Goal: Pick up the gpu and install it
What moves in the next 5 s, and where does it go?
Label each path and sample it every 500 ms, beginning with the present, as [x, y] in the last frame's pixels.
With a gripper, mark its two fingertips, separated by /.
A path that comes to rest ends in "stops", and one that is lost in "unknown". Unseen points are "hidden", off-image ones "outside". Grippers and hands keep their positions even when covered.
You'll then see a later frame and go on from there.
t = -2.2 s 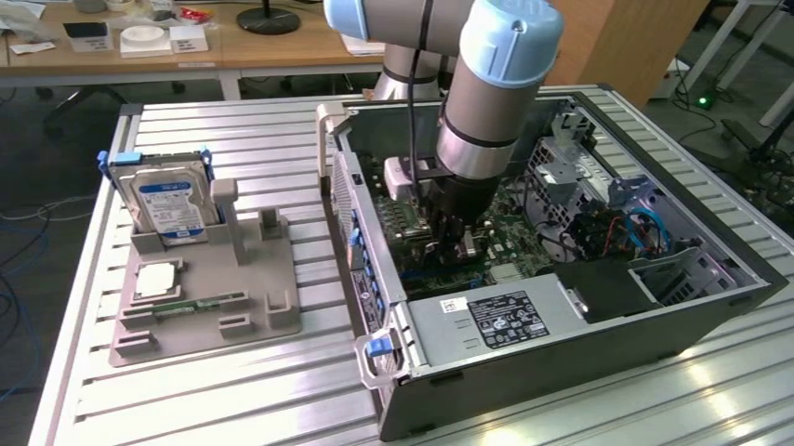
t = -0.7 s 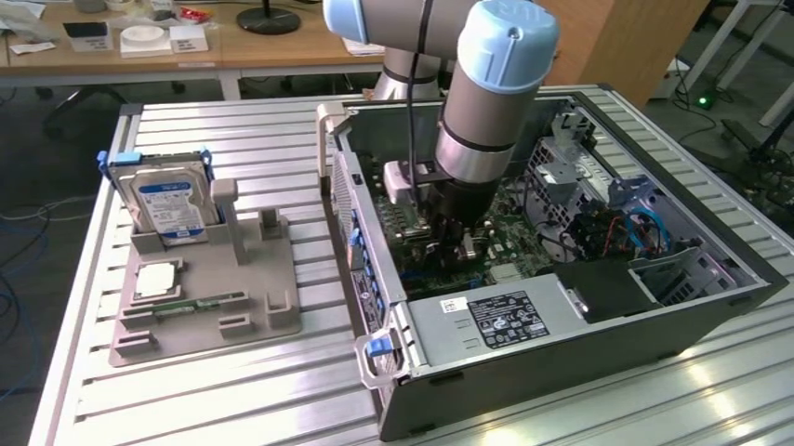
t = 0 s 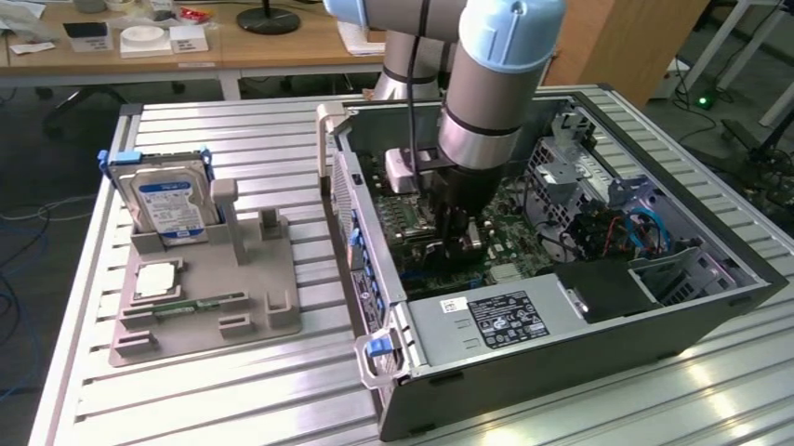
gripper: [439, 247]/[445, 262] [443, 240]/[449, 255] [446, 233]/[452, 248] [449, 227]/[455, 242] [451, 233]/[453, 236] [452, 234]/[452, 235] [452, 234]/[452, 235] [452, 234]/[452, 235] [452, 234]/[452, 235] [444, 236]/[445, 236] [437, 237]/[437, 237]

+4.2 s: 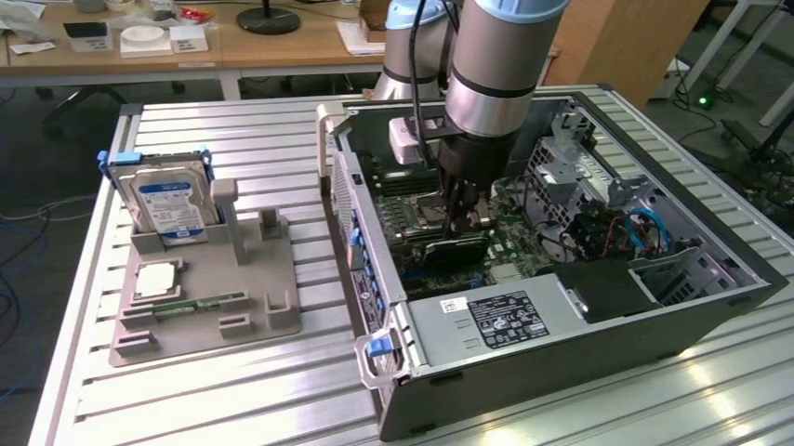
gripper: [451, 235]/[451, 235] [440, 236]/[440, 237] [435, 237]/[435, 237] [426, 237]/[427, 237] [416, 238]/[416, 238] [404, 237]/[404, 238] [398, 236]/[399, 237] [396, 236]/[396, 236] [388, 234]/[388, 234] stops

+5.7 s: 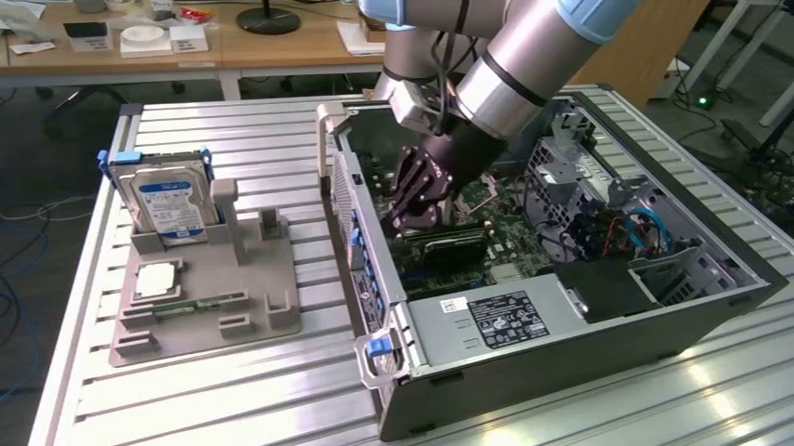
gripper: [385, 234]/[385, 234] [390, 232]/[390, 233] [398, 233]/[398, 234] [409, 234]/[409, 235] [418, 235]/[419, 235] [422, 235]/[422, 236] [414, 238]/[414, 238] stops

